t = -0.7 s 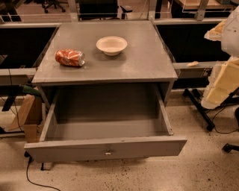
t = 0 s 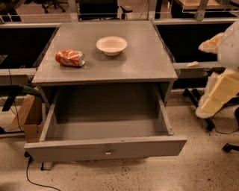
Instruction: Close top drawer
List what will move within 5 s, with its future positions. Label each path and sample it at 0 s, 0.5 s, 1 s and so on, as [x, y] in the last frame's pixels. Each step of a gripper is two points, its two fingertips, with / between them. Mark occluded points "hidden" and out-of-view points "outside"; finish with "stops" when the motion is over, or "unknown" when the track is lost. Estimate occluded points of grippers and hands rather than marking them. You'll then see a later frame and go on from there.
gray drawer with metal knob: [107, 122] [107, 122] [107, 122] [107, 122] [107, 122] [107, 120] [107, 118] [107, 112] [107, 108] [107, 105] [107, 104]
robot gripper with yellow fingers: [199, 48]/[200, 115] [178, 80]/[178, 124] [157, 112]/[156, 133] [138, 138]/[137, 143] [128, 147]/[127, 150] [122, 150]/[122, 153] [124, 144]/[123, 147] [128, 133]/[125, 159] [132, 126]/[126, 157] [133, 122]/[127, 145] [132, 120]/[130, 126]

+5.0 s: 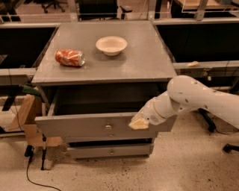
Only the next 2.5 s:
gray drawer with metal knob: [107, 104] [107, 100] [107, 97] [107, 93] stops
robot gripper with yellow fingers: [132, 120]/[130, 126] [135, 114]/[129, 129] [138, 108]/[129, 132] [141, 102]/[129, 131] [138, 103]/[129, 124] [135, 105]/[129, 119]

